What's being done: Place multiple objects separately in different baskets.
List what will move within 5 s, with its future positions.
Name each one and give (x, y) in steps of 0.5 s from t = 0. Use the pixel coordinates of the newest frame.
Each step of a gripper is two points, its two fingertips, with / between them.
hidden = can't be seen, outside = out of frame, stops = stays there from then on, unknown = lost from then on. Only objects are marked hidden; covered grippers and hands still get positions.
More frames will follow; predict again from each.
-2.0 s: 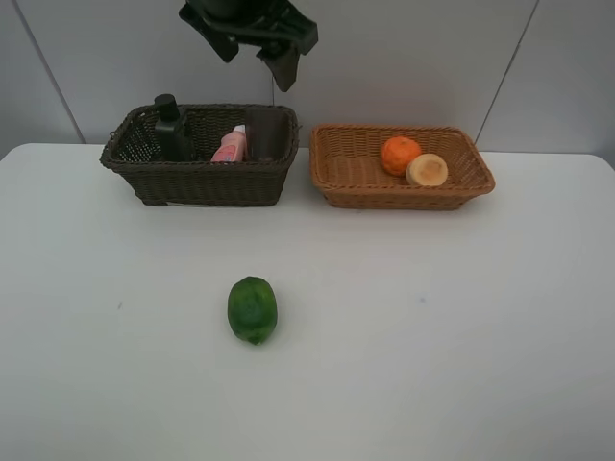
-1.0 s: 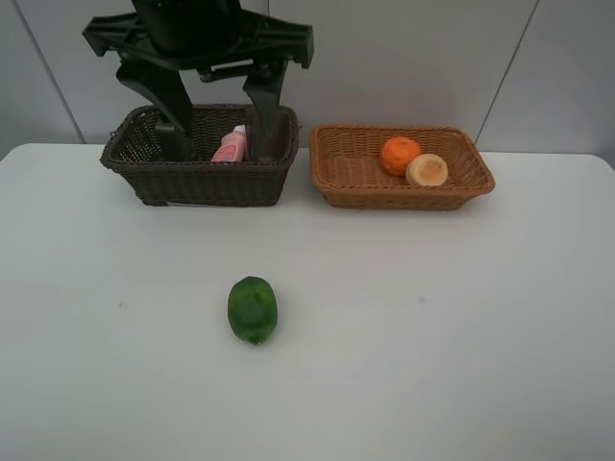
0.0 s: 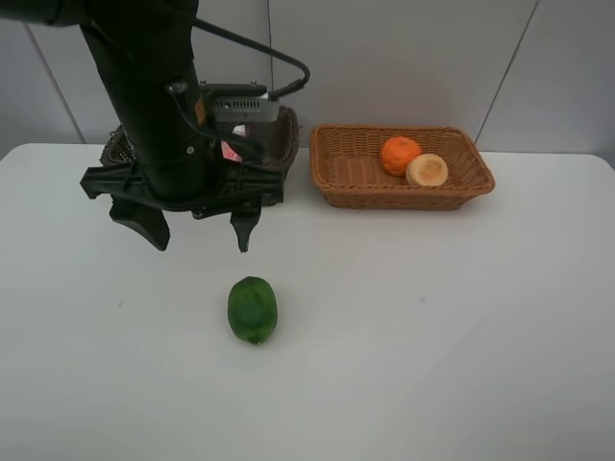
black robot gripper: (162, 250)/(243, 251) (182, 252)/(259, 257) (197, 259)/(270, 272) (206, 275)/(276, 294) (209, 289)/(280, 302) (207, 297)/(278, 304) (215, 304)/(284, 310) (215, 310)/(283, 317) (220, 315)/(285, 322) (226, 315)/(289, 322) (227, 316)/(286, 323)

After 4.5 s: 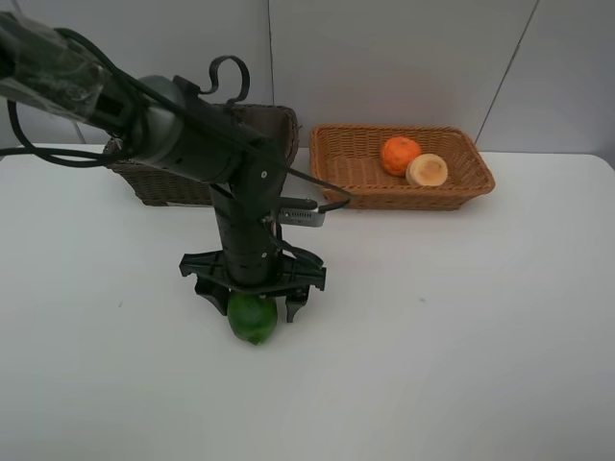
green lime: (252, 309) (252, 312) (253, 314) (272, 277) (298, 227) (321, 164) (345, 113) (350, 147) (366, 154) (368, 160) (364, 164)
black robot gripper: (226, 315)/(289, 322) (227, 316)/(285, 323) (228, 317)/(281, 323) (248, 277)/(301, 284) (273, 224)/(328, 233) (297, 159)/(349, 166) (325, 107)/(369, 111) (329, 138)/(371, 146) (336, 138)/(383, 148) (340, 141)/(387, 152) (340, 126)/(386, 144)

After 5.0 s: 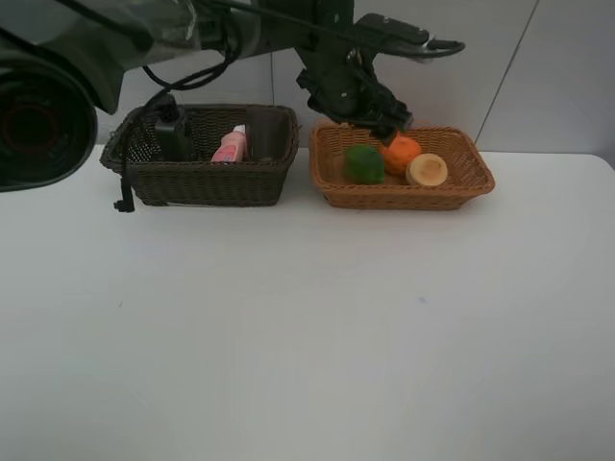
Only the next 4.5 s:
black robot gripper: (340, 126)/(386, 144) (257, 107)/(295, 122) (174, 88)/(203, 101) (108, 73)/(130, 84) outside outside outside outside outside outside

